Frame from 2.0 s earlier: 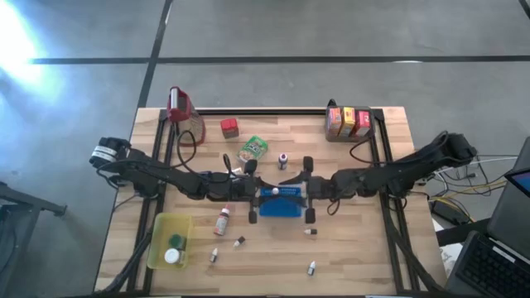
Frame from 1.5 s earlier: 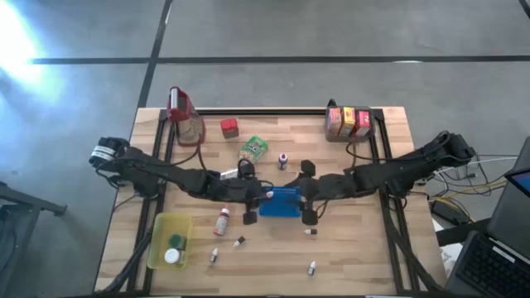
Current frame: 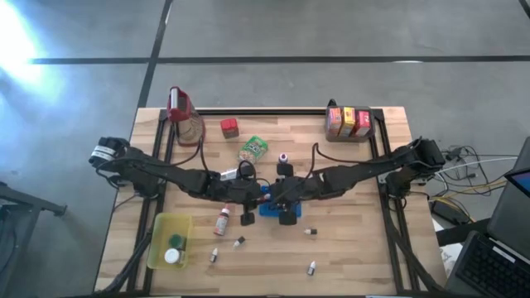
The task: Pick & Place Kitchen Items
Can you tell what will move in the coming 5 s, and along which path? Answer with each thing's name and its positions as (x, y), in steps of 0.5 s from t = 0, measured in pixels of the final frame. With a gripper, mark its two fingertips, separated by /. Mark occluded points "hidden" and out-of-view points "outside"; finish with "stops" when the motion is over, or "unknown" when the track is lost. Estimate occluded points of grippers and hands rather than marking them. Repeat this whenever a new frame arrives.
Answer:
robot's left gripper: (267, 195)/(268, 200) (267, 196)/(267, 200) (264, 191)/(264, 205) (261, 174)/(264, 188) (264, 167)/(268, 182) stops
robot's right gripper: (266, 199)/(266, 192) (266, 198)/(266, 194) (269, 197)/(269, 194) (289, 195)/(289, 192) (295, 195)/(295, 192) (292, 196)/(292, 193) (292, 198)/(293, 195) (294, 198)/(294, 195) stops

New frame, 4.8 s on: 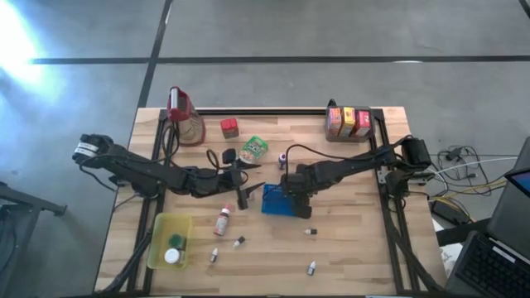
robot's left gripper: (260, 166)/(265, 181) (260, 166)/(264, 181) (259, 168)/(263, 182) (259, 168)/(263, 182) (258, 168)/(262, 183) (258, 168)/(262, 183) (258, 168)/(262, 183) (258, 168)/(262, 183) (258, 168)/(262, 183) (258, 168)/(262, 183) (264, 177)/(265, 193)
robot's right gripper: (295, 199)/(296, 192) (298, 197)/(299, 193) (316, 223)/(316, 223) (307, 236)/(307, 232) (309, 236)/(310, 227) (306, 236)/(307, 226) (307, 236)/(308, 227) (307, 233)/(307, 228) (307, 233)/(307, 229) (307, 237)/(307, 234) (293, 217)/(293, 214)

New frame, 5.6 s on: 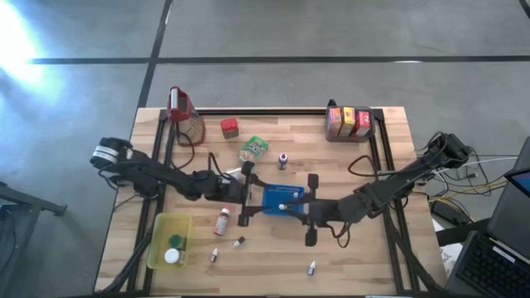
small dropper bottle with white cap: (283, 207) (282, 203) (282, 202) (282, 203) (282, 203) (282, 204) (278, 204) (272, 206) (268, 208) stops
robot's left gripper: (276, 189)/(275, 206) (288, 194)/(286, 212) (288, 195)/(286, 212) (288, 199)/(287, 208) (288, 200)/(287, 207) (288, 201)/(287, 207) (283, 200)/(283, 205) (269, 205)/(268, 210) stops
robot's right gripper: (280, 207)/(281, 203) (279, 202)/(279, 198) (279, 203)/(279, 199) (279, 203)/(279, 199) (279, 203)/(279, 199) (279, 205)/(280, 196) (288, 205)/(290, 191) (287, 213)/(287, 201) (275, 218)/(275, 205) (269, 215)/(269, 204) (269, 212)/(269, 204)

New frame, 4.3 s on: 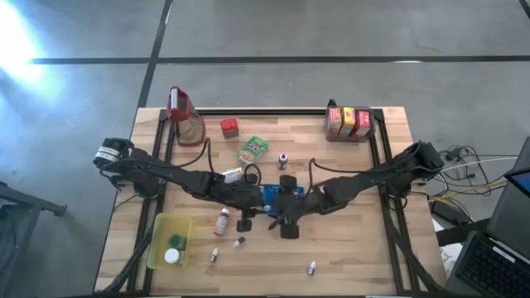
robot's left gripper: (266, 206)/(266, 211) (270, 205)/(270, 210) (270, 205)/(269, 210) (270, 205)/(269, 210) (270, 198)/(268, 212) (264, 181)/(265, 196) (264, 179)/(266, 193) stops
robot's right gripper: (269, 215)/(269, 203) (269, 214)/(269, 204) (269, 210)/(269, 206) (269, 210)/(269, 205) (271, 210)/(271, 206) (282, 205)/(282, 201) (286, 193)/(286, 190) (288, 194)/(288, 191) stops

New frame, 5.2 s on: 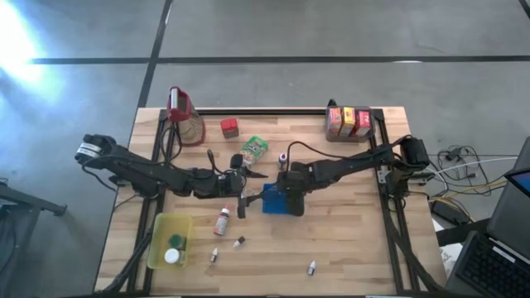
robot's left gripper: (268, 177)/(269, 192) (266, 177)/(267, 192) (263, 179)/(265, 194) (264, 178)/(265, 193) (258, 176)/(260, 190) (243, 164)/(248, 177) (233, 171)/(239, 182) (234, 177)/(237, 188) (240, 183)/(242, 194) (245, 184)/(246, 194) (249, 185)/(250, 196)
robot's right gripper: (286, 197)/(287, 189) (297, 193)/(297, 189) (314, 197)/(314, 197) (321, 197)/(321, 197) (317, 193)/(317, 193) (317, 187)/(317, 187) stops

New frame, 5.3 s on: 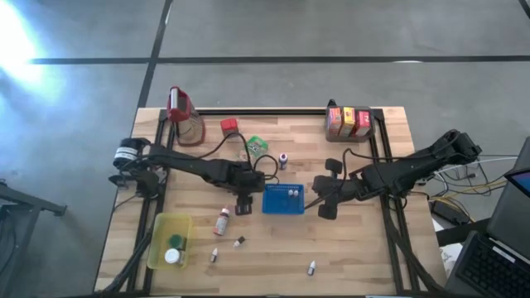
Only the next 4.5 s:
robot's right gripper: (313, 188)/(313, 188) (314, 189)/(314, 189) (314, 189)/(314, 189) (314, 189)/(314, 189) (324, 189)/(324, 189) (335, 184)/(335, 184) stops

